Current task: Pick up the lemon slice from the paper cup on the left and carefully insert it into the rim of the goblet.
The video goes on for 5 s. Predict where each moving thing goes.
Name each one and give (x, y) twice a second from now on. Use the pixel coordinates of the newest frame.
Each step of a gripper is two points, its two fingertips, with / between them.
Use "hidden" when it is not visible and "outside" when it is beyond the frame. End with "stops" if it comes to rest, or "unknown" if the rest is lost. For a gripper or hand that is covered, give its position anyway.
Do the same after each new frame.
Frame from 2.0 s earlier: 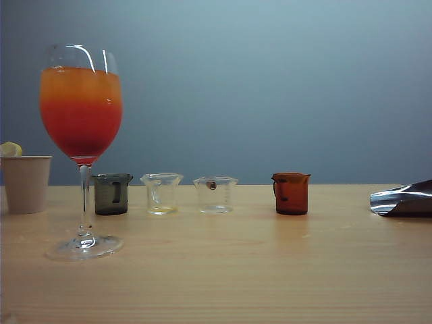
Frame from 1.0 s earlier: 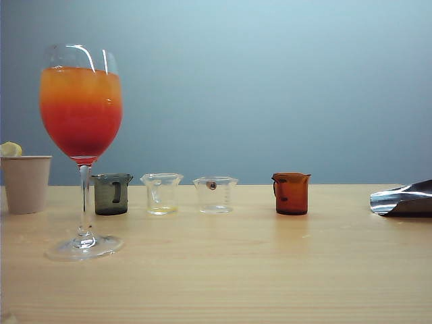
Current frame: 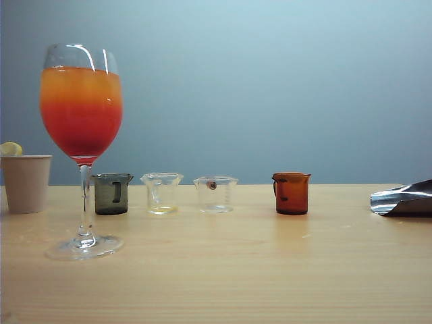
robot's left gripper: outside outside outside outside outside outside/(3, 91) outside outside outside outside/(8, 123) outside/(11, 128)

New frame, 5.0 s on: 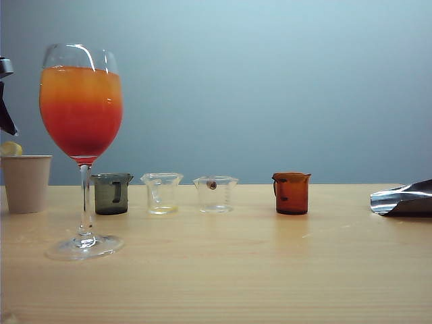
lemon slice: (9, 155) (9, 155) (9, 155) (9, 156) (4, 155) (8, 149) (14, 138) (34, 104) (64, 58) (87, 8) (89, 0)
robot's left gripper: outside/(11, 128) outside/(9, 129) outside/(6, 143) outside/(8, 147) outside/(4, 148) (10, 142)/(13, 141) (16, 134)/(17, 133) (22, 99)/(23, 98) (67, 53)/(68, 51) outside outside

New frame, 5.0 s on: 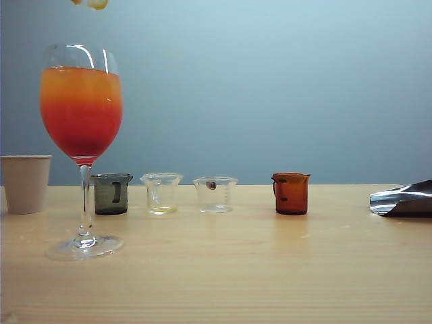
lemon slice: (88, 0) (82, 0) (66, 0) (63, 8) (61, 20) (52, 23) (51, 27) (50, 34) (49, 40) (48, 45) (51, 43)
robot's left gripper: outside outside outside outside (83, 2)/outside outside (64, 18)/(65, 15) (65, 20)/(65, 17) stops

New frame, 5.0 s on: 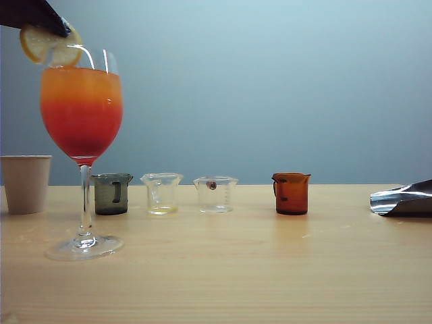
robot's left gripper: (67, 20)/(67, 18) (66, 23)/(66, 21) (64, 28)/(68, 17) (63, 22)/(67, 10) (66, 16)/(70, 2) (67, 11)/outside outside outside outside outside outside
robot's right gripper: outside outside outside outside outside outside outside outside outside outside (374, 37)/(374, 37)

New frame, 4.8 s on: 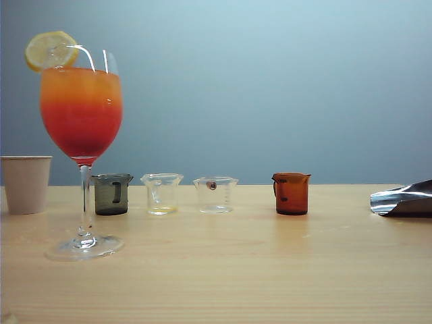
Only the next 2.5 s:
robot's right gripper: outside (377, 79)/(377, 79) (385, 119)/(385, 119) (390, 139)/(390, 139) (397, 141)/(397, 141) outside

